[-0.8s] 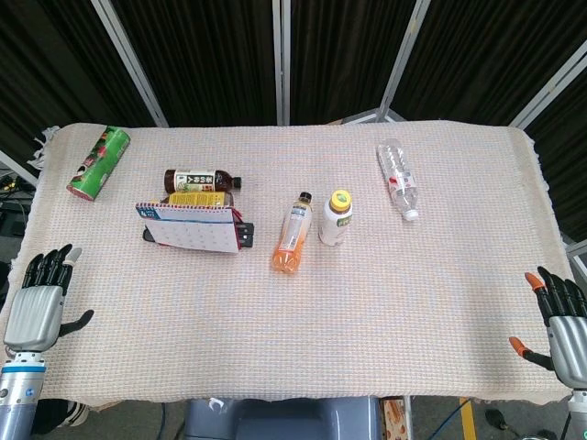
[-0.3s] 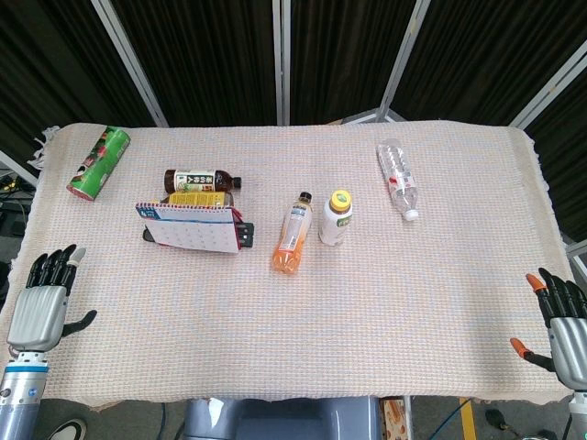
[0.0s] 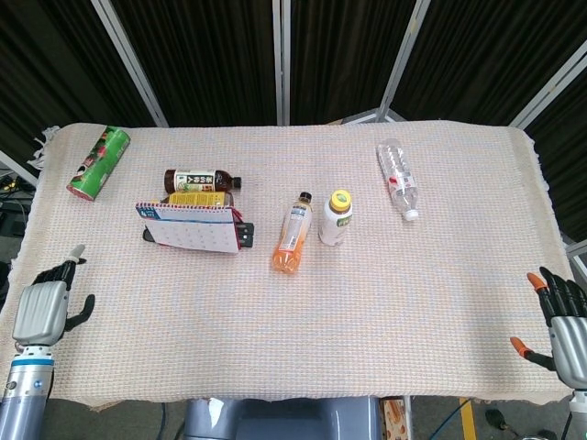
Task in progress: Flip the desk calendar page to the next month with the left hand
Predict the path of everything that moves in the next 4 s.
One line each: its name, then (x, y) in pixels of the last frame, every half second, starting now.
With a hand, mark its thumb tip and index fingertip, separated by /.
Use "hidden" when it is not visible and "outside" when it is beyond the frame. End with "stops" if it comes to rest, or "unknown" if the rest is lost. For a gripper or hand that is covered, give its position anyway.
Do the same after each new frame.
spiral-bound desk calendar: (191, 226) (191, 226) (191, 226) (192, 225) (198, 230) (196, 208) (194, 196) (197, 206) (200, 222)
left robot hand: (92, 296)/(83, 246) (114, 278)/(116, 247) (142, 269)/(145, 242) (154, 263)/(159, 237) (171, 250)/(176, 232) (164, 228)/(169, 195) (166, 227)/(167, 176) (174, 246)/(172, 182) (174, 246)/(173, 183)

